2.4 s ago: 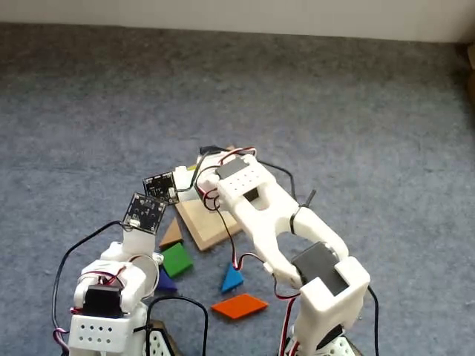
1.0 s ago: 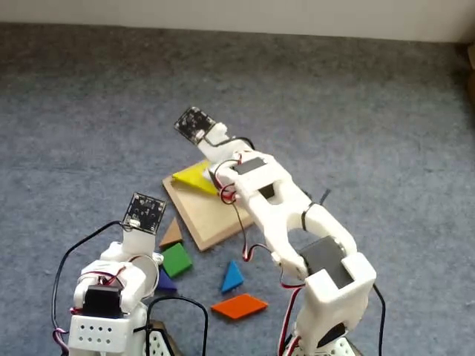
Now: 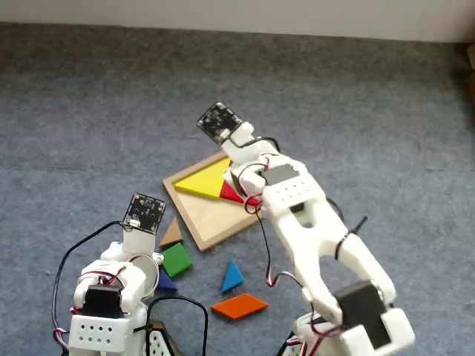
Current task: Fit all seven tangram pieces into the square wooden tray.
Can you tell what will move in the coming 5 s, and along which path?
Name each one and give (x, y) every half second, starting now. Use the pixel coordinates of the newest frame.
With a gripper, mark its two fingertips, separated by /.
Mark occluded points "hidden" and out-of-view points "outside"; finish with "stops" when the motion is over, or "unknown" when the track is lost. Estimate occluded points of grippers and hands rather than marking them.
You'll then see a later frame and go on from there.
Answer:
left gripper: (139, 261)/(146, 263) (139, 261)/(146, 263) (139, 261)/(146, 263) (139, 261)/(146, 263) (141, 255)/(156, 260) (144, 247)/(168, 256) (148, 241)/(178, 253) (154, 238)/(183, 250) (160, 236)/(186, 247) (164, 234)/(184, 243) (169, 224)/(186, 230)
right gripper: (224, 177)/(232, 170) (262, 195)/(272, 191) (291, 220)/(300, 218) (319, 245)/(329, 246) (326, 245)/(336, 246) (325, 236)/(336, 235) (325, 230)/(335, 228) stops

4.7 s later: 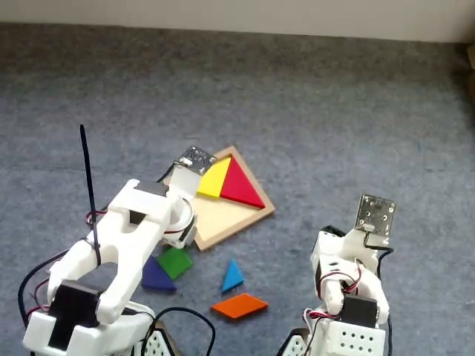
small tan triangle: hidden hidden (186, 208) hidden hidden hidden (186, 197) hidden hidden hidden hidden
green square: (175, 261) (175, 261) (175, 261) (175, 261) (175, 261) (175, 261) (175, 261) (175, 262) (176, 260) (179, 252) (181, 243)
left gripper: (166, 233)/(183, 240) (172, 216)/(189, 222) (176, 204)/(194, 208) (170, 210)/(196, 213) (165, 216)/(198, 219) (160, 225)/(194, 233) (158, 243)/(181, 271) (162, 254)/(186, 280) (164, 252)/(185, 273) (167, 244)/(191, 265) (170, 236)/(197, 257)

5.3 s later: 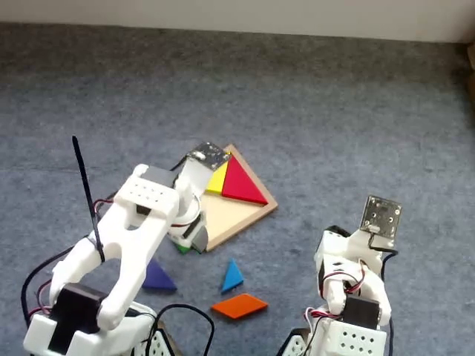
green square: (183, 237) (183, 237) (182, 238) (181, 239) (180, 238) hidden (212, 205) (211, 203) (209, 200) (214, 212) (214, 212)
left gripper: (172, 231)/(200, 252) (170, 230)/(196, 248) (168, 230)/(194, 246) (168, 231)/(192, 249) (167, 231)/(191, 247) (175, 219)/(199, 232) (192, 204)/(218, 216) (198, 199)/(225, 210) (196, 197)/(223, 207) (194, 200)/(226, 215) (194, 199)/(223, 213)

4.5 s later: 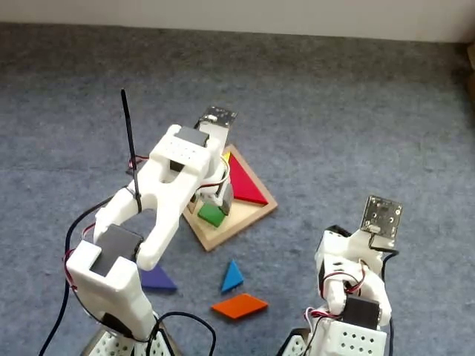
green square: (214, 212) (214, 212) (206, 202) (206, 202) hidden (206, 202) (206, 202) hidden (206, 202) stops
small light blue triangle: (232, 277) (232, 277) (232, 277) (232, 277) (232, 277) (232, 275) (232, 266) hidden hidden (239, 248) (239, 248)
left gripper: (194, 200)/(226, 215) (194, 199)/(223, 213) (183, 192)/(211, 202) (177, 184)/(204, 193) (206, 226)/(230, 239) (219, 270)/(238, 285) (223, 261)/(240, 276) (226, 246)/(241, 260) (234, 242)/(250, 258) (236, 244)/(254, 265) (236, 239)/(254, 259)

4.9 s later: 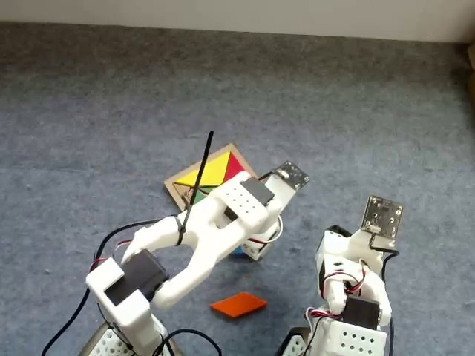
large yellow triangle: (209, 175) (209, 175) (209, 175) (209, 175) (209, 174) (206, 166) stops
large red triangle: (240, 183) (240, 183) (240, 183) (240, 183) (240, 182) (237, 174) stops
small tan triangle: (186, 195) (186, 195) (186, 195) (185, 195) (185, 194) (182, 185) stops
green square: (206, 202) (206, 202) (206, 202) (205, 201) (205, 200) hidden (202, 191) hidden hidden hidden hidden
small light blue triangle: (239, 248) hidden hidden (239, 238) (239, 238) (239, 238) (236, 238) (224, 239) (224, 237) stops
left gripper: (235, 240)/(253, 259) (239, 239)/(256, 261) (239, 234)/(254, 258) (234, 228)/(250, 252) (234, 228)/(252, 254) (237, 223)/(253, 243) (239, 221)/(251, 236) (223, 228)/(240, 254) (220, 225)/(242, 250) (221, 225)/(235, 245) (225, 225)/(237, 245)

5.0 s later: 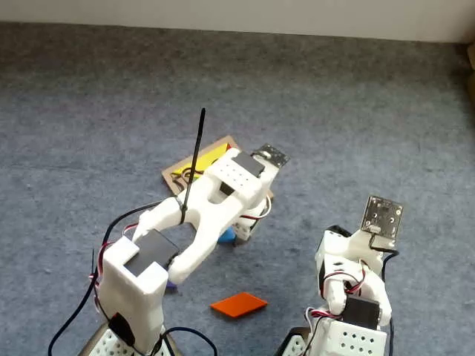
small light blue triangle: (226, 235) (226, 235) (226, 234) (229, 232) (229, 231) (226, 230) (226, 228) (226, 221) (224, 213) (217, 207) (214, 203)
left gripper: (225, 225)/(237, 245) (224, 225)/(236, 245) (226, 224)/(237, 241) (229, 223)/(239, 237) (229, 222)/(239, 235) (228, 220)/(237, 229) (227, 218)/(236, 228) (226, 213)/(235, 222) (222, 206)/(232, 215) (215, 200)/(228, 210) (209, 183)/(221, 191)

